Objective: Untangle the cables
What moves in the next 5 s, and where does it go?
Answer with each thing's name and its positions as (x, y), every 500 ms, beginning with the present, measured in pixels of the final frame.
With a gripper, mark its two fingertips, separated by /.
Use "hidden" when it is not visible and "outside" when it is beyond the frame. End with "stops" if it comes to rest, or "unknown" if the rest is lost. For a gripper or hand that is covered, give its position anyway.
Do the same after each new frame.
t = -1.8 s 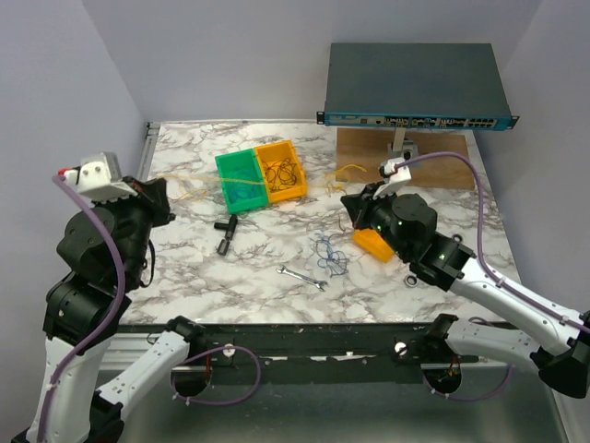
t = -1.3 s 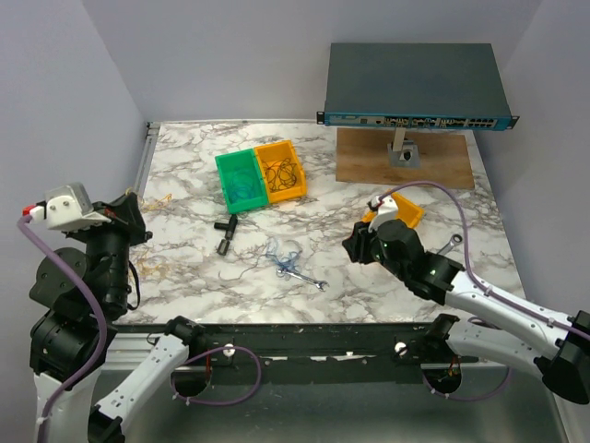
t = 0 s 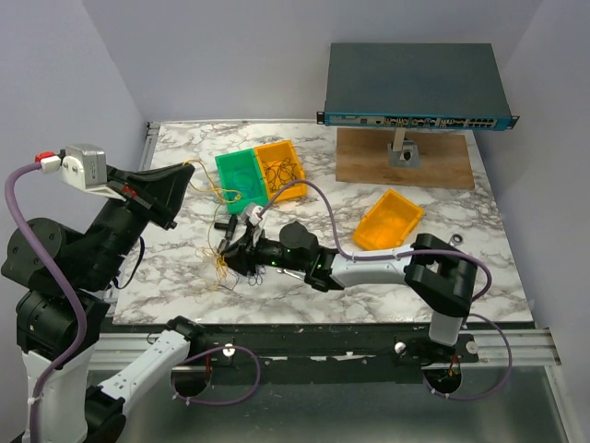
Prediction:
yellow cable: (217, 231) (270, 225) (323, 219) (372, 216) (383, 223) (383, 223) (383, 225) (383, 226) (383, 227) (379, 228) (376, 230)
robot's left gripper: (192, 163)/(193, 163) (187, 165)/(188, 165) (293, 187)/(293, 187) (368, 187)/(368, 187) (399, 203)/(399, 203) (394, 207)/(394, 207) (390, 208)/(390, 208) (388, 216)/(388, 216) (376, 231)/(383, 233) (376, 204)/(388, 208) (323, 212)/(338, 216)
robot's right gripper: (217, 261)/(220, 255) (270, 248)/(270, 248) (360, 208)/(360, 208) (392, 203)/(392, 203) (408, 195)/(408, 195) (400, 204)/(401, 204) (395, 205)/(396, 205) (397, 196)/(414, 202) (399, 197)/(414, 203) (395, 211)/(411, 218) (384, 221)/(401, 228)

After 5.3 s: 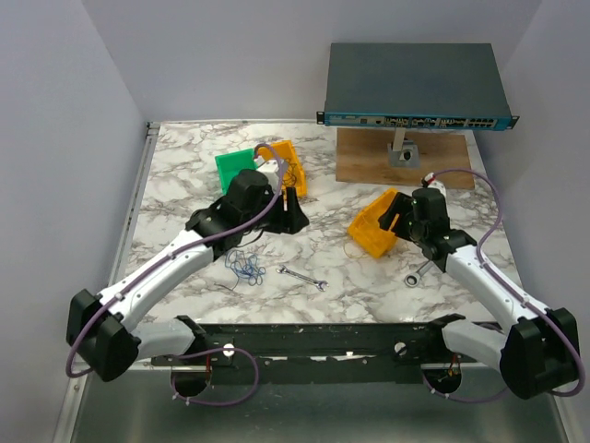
yellow cable: (375, 231) (376, 231) (377, 231) (377, 231) (383, 223) (383, 219) stops
blue cable: (245, 267) (245, 267) (245, 267) (245, 267) (245, 267) (245, 267) (245, 267) (245, 267) (245, 267) (246, 268) (277, 264)
black cable: (236, 275) (236, 275) (236, 275) (236, 275) (236, 275) (236, 275) (236, 275) (236, 275) (236, 275) (238, 275) (274, 264)
robot's left gripper: (292, 218)/(309, 221) (270, 229)/(289, 231) (269, 231)/(288, 233) (268, 230)/(287, 231) (267, 229)/(286, 231) (265, 229)/(284, 231) (255, 230)/(281, 231) (227, 257)/(254, 248) (217, 263)/(236, 251) (216, 261)/(236, 248) (229, 266)/(249, 254)
robot's right gripper: (381, 218)/(402, 227) (364, 222)/(385, 230) (365, 229)/(384, 233) (375, 225)/(375, 225) (381, 217)/(381, 217) (376, 205)/(385, 208) (368, 201)/(388, 206) (291, 249)/(310, 240) (256, 280)/(273, 271) (261, 267)/(261, 267) (295, 258)/(295, 258)

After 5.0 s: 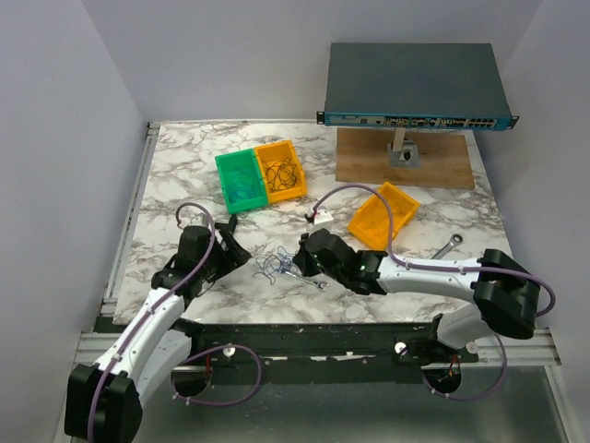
blue cable: (277, 264) (284, 266) (284, 266) (285, 266) (283, 262) (274, 244) (245, 226) (218, 218) (237, 235) (239, 241) (233, 238)
black cable: (274, 264) (287, 265) (287, 265) (287, 265) (290, 262) (310, 246) (333, 228) (357, 223) (334, 238) (294, 260) (278, 262)
robot's left gripper: (229, 266)/(249, 254) (246, 264)/(261, 259) (260, 247)/(272, 246) (255, 258)/(267, 260) (267, 258)/(268, 258) (227, 239)/(228, 239) (184, 227)/(184, 227) (169, 217)/(169, 217) (180, 210)/(181, 210) (204, 203)/(204, 203) (203, 206)/(203, 206)
robot's right gripper: (295, 259)/(296, 259) (307, 267)/(307, 267) (307, 267)/(307, 267) (308, 267)/(308, 267) (308, 266)/(308, 266) (349, 241)/(349, 241) (389, 229)/(389, 229) (410, 229)/(411, 229) (380, 230)/(381, 230) (309, 267)/(329, 254) (265, 276)/(282, 257)

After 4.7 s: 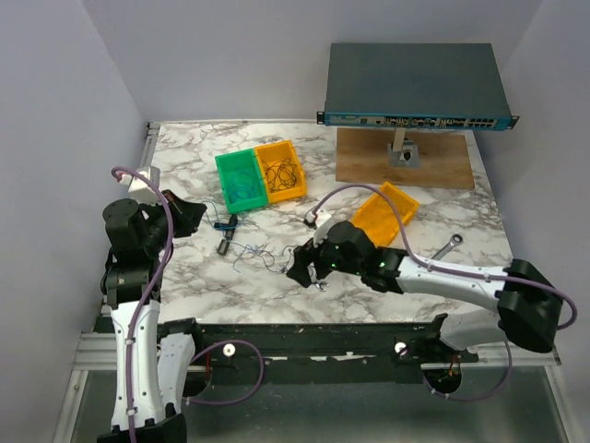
blue cable: (236, 240) (231, 237) (228, 235) (230, 229) (232, 216) (221, 212) (196, 213) (209, 216) (232, 216) (232, 212) (233, 203)
black cable: (280, 260) (277, 263) (269, 261) (282, 256) (315, 253) (328, 256) (338, 267) (345, 272) (346, 273) (347, 278) (339, 272)
robot's left gripper: (204, 204)/(204, 204) (198, 201)/(198, 201) (193, 191)/(193, 191) (190, 185)/(190, 185) (159, 186)/(159, 186) (163, 192)/(163, 192) (138, 199)/(138, 199) (181, 189)/(181, 189) (207, 190)/(207, 190) (210, 191)/(210, 191) (203, 156)/(203, 156)
robot's right gripper: (287, 273)/(305, 256) (261, 273)/(277, 254) (253, 273)/(266, 253) (273, 277)/(274, 277) (341, 253)/(341, 253) (338, 252)/(338, 252) (362, 272)/(362, 272) (335, 252)/(365, 255) (340, 274)/(370, 274) (345, 274)/(349, 273) (338, 262)/(338, 262)

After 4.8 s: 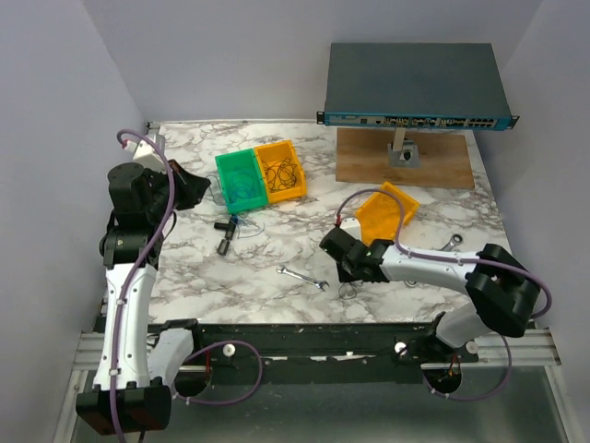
blue cable: (232, 211) (233, 194) (235, 180) (241, 183) stops
black cable: (348, 282) (330, 259) (311, 230) (290, 172) (282, 165) (280, 170) stops
robot's left gripper: (209, 179)/(209, 179) (200, 146)/(200, 146) (210, 151)/(210, 151) (228, 161)/(228, 161) (211, 165)/(211, 165) (229, 166)/(231, 166) (221, 167)/(234, 164) (204, 181)/(233, 173) (194, 198)/(226, 190) (187, 219)/(220, 217) (185, 213)/(217, 213)
robot's right gripper: (345, 272)/(345, 272) (331, 253)/(331, 253) (310, 207)/(310, 207) (292, 144)/(292, 144) (277, 125)/(277, 125) (271, 155)/(271, 155) (272, 178)/(280, 176) (267, 165)/(293, 158) (308, 188)/(334, 178) (393, 218)/(423, 222) (404, 212)/(437, 218)

